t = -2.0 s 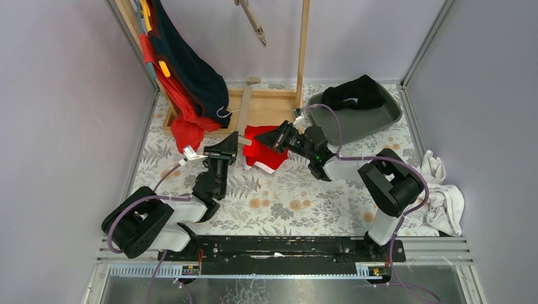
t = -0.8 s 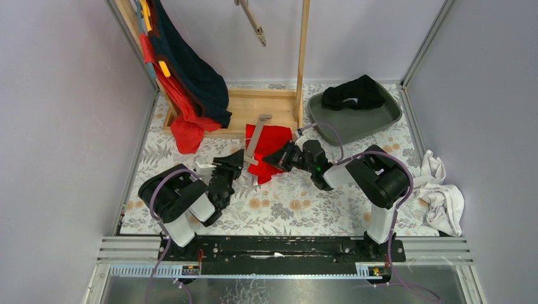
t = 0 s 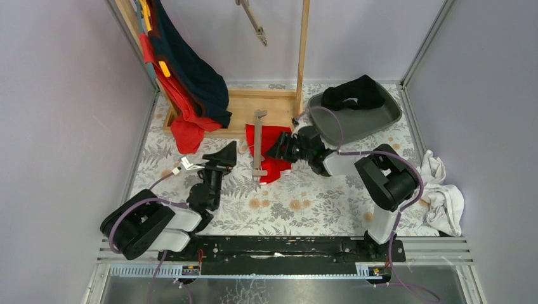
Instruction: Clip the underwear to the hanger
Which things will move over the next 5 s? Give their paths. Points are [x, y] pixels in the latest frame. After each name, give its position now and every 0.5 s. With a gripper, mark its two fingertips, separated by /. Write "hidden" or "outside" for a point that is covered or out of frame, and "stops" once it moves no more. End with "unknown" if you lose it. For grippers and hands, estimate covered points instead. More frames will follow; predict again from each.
wooden clip hanger: [258, 144] [259, 132] [258, 135] [258, 138] [258, 140] [259, 141] stops
robot's left gripper: [225, 149]/[233, 142] [228, 132]/[237, 126] [236, 135]/[243, 130] [233, 128]/[238, 123] [233, 125]/[238, 120] [235, 125]/[239, 120] [239, 120]/[242, 115] [242, 111]/[243, 106] [245, 110]/[245, 105] [246, 119]/[246, 113] [247, 119]/[247, 113]
robot's right gripper: [265, 153]/[275, 156] [263, 144]/[273, 146] [270, 152]/[282, 153] [260, 145]/[272, 145] [252, 138]/[260, 138] [255, 142]/[256, 143] stops

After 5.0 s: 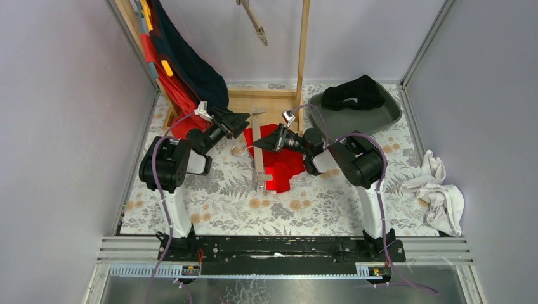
wooden clip hanger: [258, 144] [255, 149] [255, 149] [255, 150] [255, 150] [255, 151] [254, 153] [250, 165] [246, 177] [243, 187] [241, 189]
red underwear: [276, 157] [274, 162] [274, 162] [274, 162] [274, 162] [274, 162] [274, 164] [272, 171] [270, 178] [268, 184] [268, 187]
robot's left gripper: [247, 119]/[247, 112] [249, 116]/[250, 110] [251, 117]/[251, 111] [251, 114]/[251, 113] [251, 114]/[251, 113] [252, 116]/[252, 113] [251, 116]/[251, 116] [247, 129]/[247, 128] [244, 142]/[244, 142] [242, 150]/[242, 150] [241, 153]/[241, 153]
robot's right gripper: [253, 144]/[253, 145] [250, 150]/[250, 150] [249, 150]/[249, 151] [249, 150]/[249, 151] [249, 151]/[249, 151] [250, 151]/[250, 151] [250, 152]/[250, 153] [262, 143]/[264, 146] [267, 135]/[277, 135] [262, 149]/[273, 145] [265, 150]/[265, 150]

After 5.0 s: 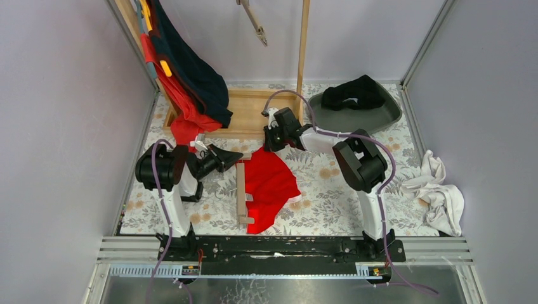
wooden clip hanger: [241, 189] [244, 188] [250, 189] stops
red underwear: [268, 186] [274, 188] [281, 191] stops
robot's left gripper: [241, 153]/[241, 153] [248, 149]/[248, 149] [261, 154]/[261, 153] stops
robot's right gripper: [264, 150]/[264, 150] [289, 159]/[289, 159] [294, 150]/[308, 148] [275, 164]/[286, 158] [270, 166]/[281, 159] [275, 162]/[275, 162] [280, 157]/[280, 157] [280, 153]/[280, 153] stops

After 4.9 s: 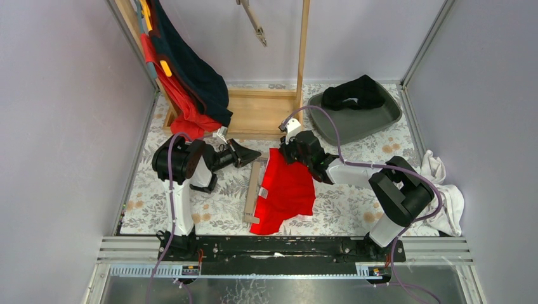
wooden clip hanger: [253, 188] [253, 188] [256, 190] [258, 191] [259, 190] [259, 190] [261, 190] [266, 187] [268, 185] stops
red underwear: [284, 191] [284, 191] [285, 191] [286, 191] [287, 191] [288, 191] [289, 190] [292, 189] [293, 189] stops
robot's right gripper: [279, 151]/[279, 151] [280, 150]/[280, 150] [280, 151]/[280, 151] [279, 150]/[279, 150] [279, 150]/[279, 150] [279, 149]/[279, 149] [279, 149]/[279, 149] [286, 150]/[286, 150] [292, 151]/[292, 151] [292, 153]/[304, 150] [289, 150]/[302, 147]

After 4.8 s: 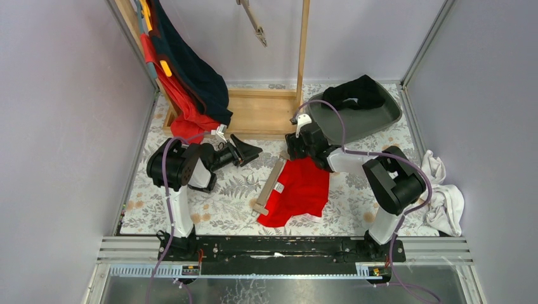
wooden clip hanger: [271, 182] [271, 182] [271, 182] [271, 182] [268, 181] [265, 179] [263, 178] [263, 178] [264, 177] [266, 169] [269, 157]
red underwear: [297, 190] [297, 190] [297, 190] [297, 190] [295, 186] [293, 182] [292, 181] [292, 181] [291, 180] [290, 172] [288, 161]
robot's left gripper: [257, 153]/[260, 148] [255, 153]/[259, 148] [241, 143]/[251, 136] [227, 147]/[240, 139] [225, 151]/[240, 143] [225, 152]/[240, 144] [224, 152]/[239, 144] [224, 152]/[239, 144] [224, 152]/[239, 144] [222, 153]/[238, 145] [223, 148]/[238, 142]
robot's right gripper: [288, 151]/[301, 147] [289, 153]/[302, 150] [268, 154]/[284, 154] [266, 169]/[283, 170] [266, 172]/[281, 173] [266, 166]/[266, 167] [268, 170]/[279, 171] [268, 161]/[280, 160] [269, 164]/[282, 163] [275, 166]/[275, 166] [278, 149]/[278, 149]

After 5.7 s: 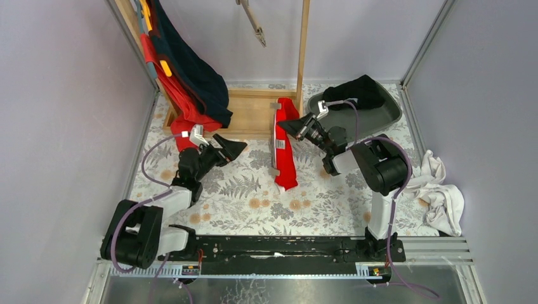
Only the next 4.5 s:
wooden clip hanger: [275, 139] [273, 133] [272, 130] [272, 127] [273, 126] [275, 128] [278, 134] [283, 141] [286, 143] [289, 144]
red underwear: [286, 143] [285, 137] [285, 133] [285, 131] [286, 128] [285, 131] [286, 141] [289, 150] [289, 155] [289, 157]
robot's left gripper: [235, 148]/[247, 144] [255, 148]/[262, 147] [265, 141]/[271, 142] [274, 143]/[279, 145] [276, 143]/[280, 145] [274, 145]/[275, 146] [273, 150]/[276, 150] [277, 158]/[281, 159] [280, 158]/[285, 160] [282, 160]/[287, 161]
robot's right gripper: [278, 123]/[278, 123] [277, 115]/[277, 115] [277, 113]/[277, 113] [278, 110]/[278, 110] [278, 109]/[278, 109] [283, 109]/[283, 109] [288, 120]/[289, 121] [289, 129]/[293, 132] [287, 135]/[290, 139] [288, 134]/[288, 134]

